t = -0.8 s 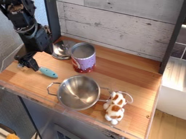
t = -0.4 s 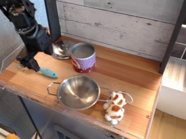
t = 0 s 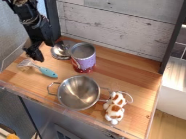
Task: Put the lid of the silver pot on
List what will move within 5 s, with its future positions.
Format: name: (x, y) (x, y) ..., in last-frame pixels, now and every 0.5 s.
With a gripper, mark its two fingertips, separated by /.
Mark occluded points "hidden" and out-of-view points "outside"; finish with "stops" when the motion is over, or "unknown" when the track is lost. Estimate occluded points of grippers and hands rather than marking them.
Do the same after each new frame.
silver pot lid: (65, 50) (65, 50) (65, 49) (66, 48) (66, 47) (64, 46) (58, 39) (56, 32) (68, 49) (74, 75) (77, 88)
black robot gripper: (42, 61)/(53, 46) (57, 54)/(66, 41) (63, 54)/(71, 42) (66, 54)/(71, 45) (66, 52)/(69, 47) (65, 51)/(67, 47) (59, 43)/(62, 39) (56, 37)/(60, 33) (68, 57)/(72, 51) (74, 82)/(78, 76) (77, 95)/(81, 89)

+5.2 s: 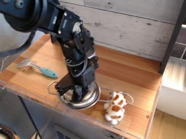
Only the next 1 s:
black robot gripper: (78, 99)/(83, 93) (75, 100)/(87, 89) (71, 98)/(92, 82)

